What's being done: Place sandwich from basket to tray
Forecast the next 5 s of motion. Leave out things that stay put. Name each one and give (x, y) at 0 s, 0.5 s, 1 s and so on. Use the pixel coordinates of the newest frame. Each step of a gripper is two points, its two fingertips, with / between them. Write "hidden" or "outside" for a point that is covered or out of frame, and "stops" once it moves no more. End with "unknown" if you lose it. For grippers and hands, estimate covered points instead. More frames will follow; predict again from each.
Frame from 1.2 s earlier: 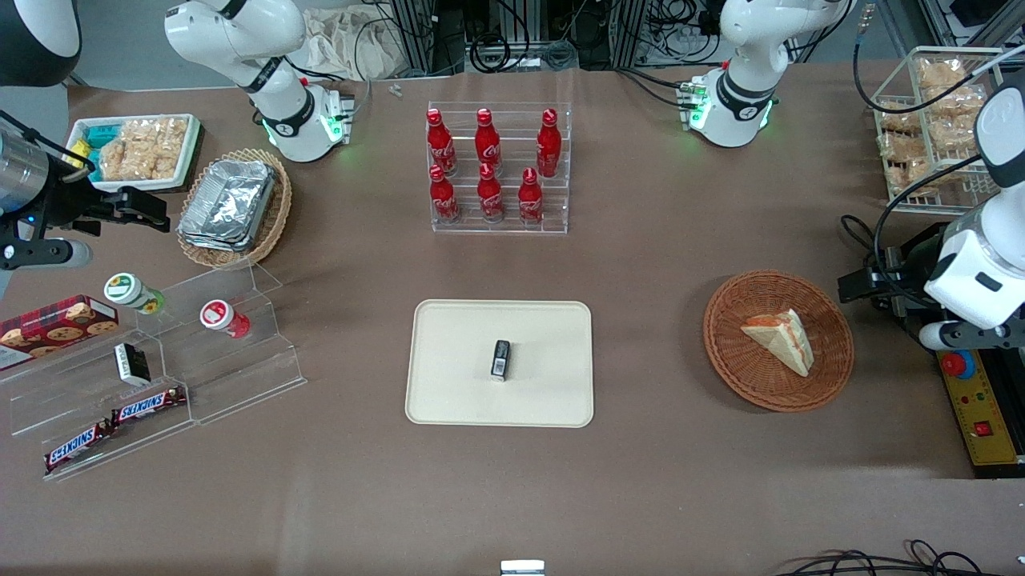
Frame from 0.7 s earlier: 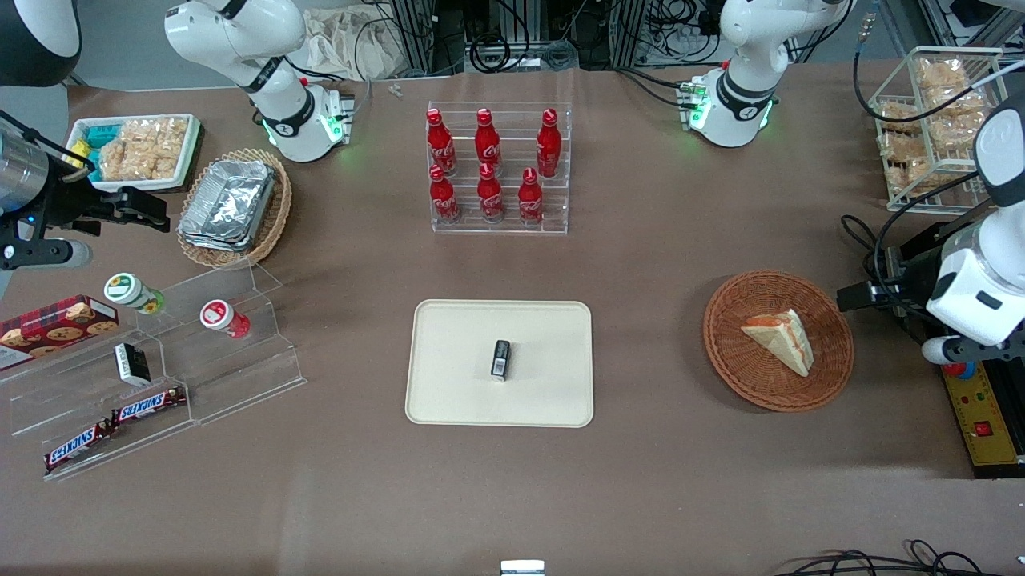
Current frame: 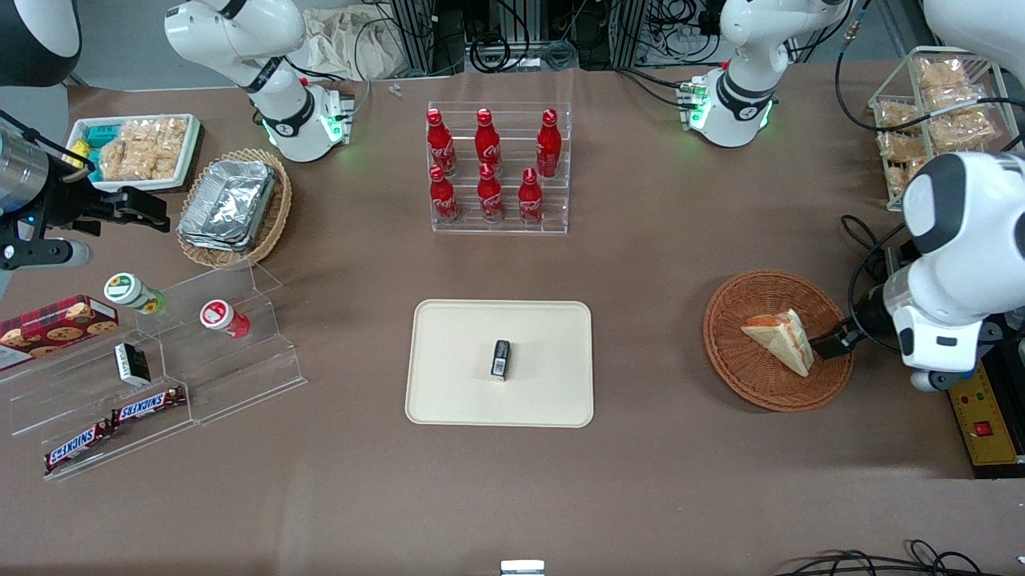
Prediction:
triangular sandwich: (782, 339) (782, 339) (782, 339) (782, 339) (785, 342) (801, 347) (815, 353) (694, 361) (589, 355) hidden (565, 357)
gripper: (822, 355)/(859, 322) (799, 358)/(825, 321) (787, 350)/(811, 315) (780, 342)/(804, 307) (780, 343)/(793, 324) (806, 347)/(813, 336) (820, 352)/(827, 343) (696, 360)/(705, 354) (584, 353)/(593, 350) (562, 346)/(569, 344) (554, 361)/(585, 353)

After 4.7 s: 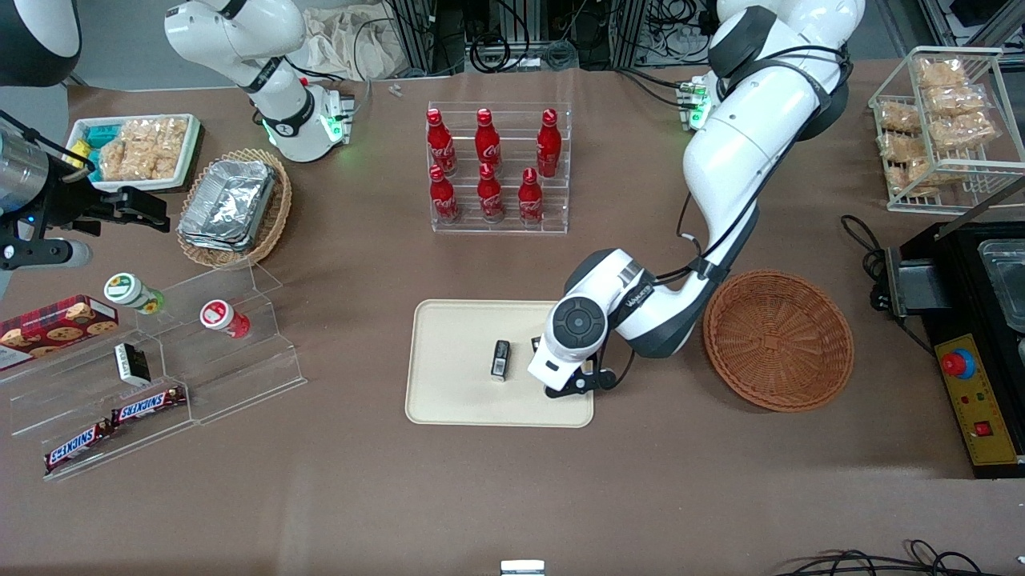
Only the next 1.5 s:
gripper: (560, 348)/(572, 345) (561, 366)/(603, 352) (662, 358)/(709, 333) (734, 301)/(787, 280)

